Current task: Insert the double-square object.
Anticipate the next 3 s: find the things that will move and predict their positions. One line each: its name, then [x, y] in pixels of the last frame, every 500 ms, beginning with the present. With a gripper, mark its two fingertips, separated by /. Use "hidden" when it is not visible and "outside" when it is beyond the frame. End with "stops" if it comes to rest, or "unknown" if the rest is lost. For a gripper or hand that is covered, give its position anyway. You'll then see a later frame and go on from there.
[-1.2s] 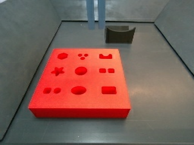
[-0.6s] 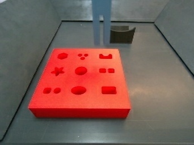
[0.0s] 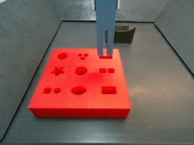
blue double-square peg: [105, 24] [114, 30] [112, 35] [113, 40] [113, 43] [109, 44] [109, 44]
gripper: [114, 8]/[96, 10] [122, 15]/[104, 16] [120, 22]/[103, 23] [123, 29]/[106, 29] [120, 32]/[104, 32] [117, 33]/[101, 32] [117, 33]/[101, 33]

